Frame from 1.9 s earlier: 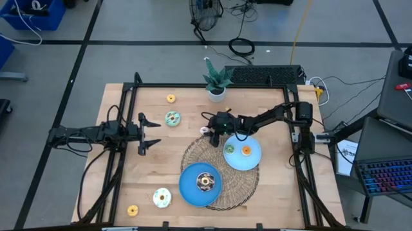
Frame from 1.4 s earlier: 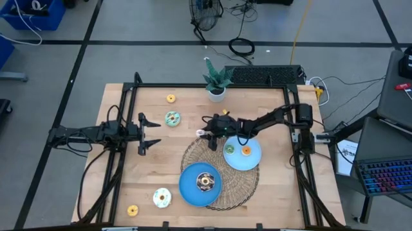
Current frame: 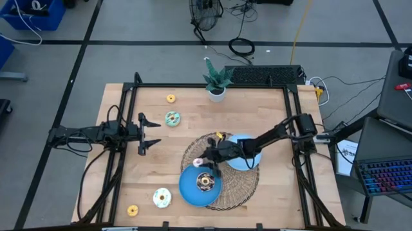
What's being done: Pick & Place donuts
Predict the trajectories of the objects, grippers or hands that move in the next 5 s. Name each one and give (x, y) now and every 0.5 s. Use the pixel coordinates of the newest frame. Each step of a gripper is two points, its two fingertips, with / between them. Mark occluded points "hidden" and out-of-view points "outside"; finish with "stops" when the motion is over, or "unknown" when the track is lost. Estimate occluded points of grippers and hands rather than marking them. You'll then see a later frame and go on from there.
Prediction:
small pink donut: (198, 162) (200, 176) (203, 184) (207, 178) (217, 167) (229, 153) (239, 144) (243, 141) stops
robot's right gripper: (198, 164)/(197, 158) (201, 178)/(199, 172) (204, 185)/(202, 179) (214, 178)/(213, 172) (217, 171)/(215, 165) (229, 155)/(230, 149) (241, 142)/(243, 137) (241, 143)/(243, 138) (241, 143)/(243, 138) stops

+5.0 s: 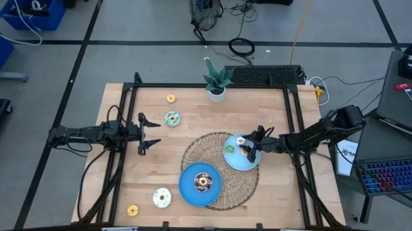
robot's left gripper: (162, 126)/(162, 140) (162, 126)/(162, 140) (162, 126)/(162, 139) (162, 126)/(162, 139) (162, 126)/(162, 139) (162, 126)/(162, 139) (162, 126)/(162, 139) (162, 126)/(162, 139) (158, 117)/(159, 129) (154, 111)/(158, 116) (153, 112)/(162, 115)
robot's right gripper: (238, 144)/(241, 137) (237, 143)/(241, 135) (237, 141)/(240, 133) (242, 143)/(244, 134) (249, 139)/(251, 130) (254, 137)/(255, 127) stops

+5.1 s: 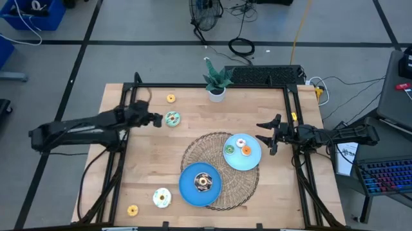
large mint green donut: (173, 119) (173, 119) (173, 119) (174, 118) (176, 118) (182, 121) (191, 140) (191, 161) (184, 184) (187, 189) (186, 173)
robot's left gripper: (155, 114)/(164, 116) (162, 115)/(172, 118) (163, 117)/(172, 119) (169, 116)/(172, 117) (170, 115)/(172, 116) (179, 117)/(181, 119) (193, 135)/(193, 137) (196, 147)/(194, 149) (187, 178)/(184, 181) (188, 181)/(187, 185) (186, 166)/(186, 170)

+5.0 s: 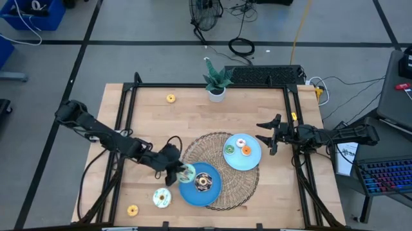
large mint green donut: (186, 173) (186, 176) (186, 177) (191, 173) (194, 169) (197, 166) (198, 169) (197, 173) (192, 176) (186, 179) (186, 179)
robot's left gripper: (186, 166)/(186, 170) (182, 174)/(183, 177) (186, 171)/(187, 174) (190, 166)/(191, 170) (192, 156)/(193, 159) (195, 158)/(196, 162) (198, 162)/(199, 165) (198, 166)/(198, 169) (199, 165)/(199, 168) (184, 177)/(184, 180) (185, 172)/(186, 175)

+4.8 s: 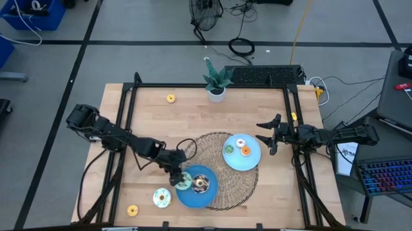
large mint green donut: (183, 181) (191, 176) stops
robot's left gripper: (183, 174)/(184, 177) (191, 170)/(191, 173) (190, 171)/(190, 174) (191, 170)/(191, 173) (190, 168)/(191, 177) (189, 167)/(187, 177) (184, 193)/(180, 204) (170, 207)/(170, 216) (167, 209)/(168, 215) (162, 215)/(164, 221) (165, 212)/(167, 218)

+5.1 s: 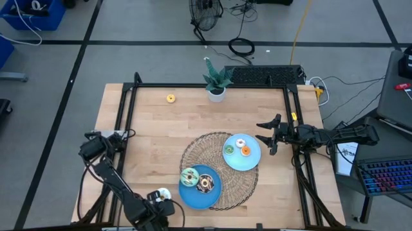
large white sprinkled donut: (162, 198) (162, 198) (162, 193) (161, 178) (160, 169) (160, 164) stops
robot's left gripper: (166, 211)/(167, 218) (164, 209)/(164, 214) (163, 203)/(163, 203) (162, 185)/(162, 186) (161, 172)/(161, 173) (164, 165)/(164, 165) (156, 151)/(156, 152) (148, 121)/(148, 121) (160, 123)/(160, 123) (166, 127)/(166, 127) (153, 121)/(153, 121)

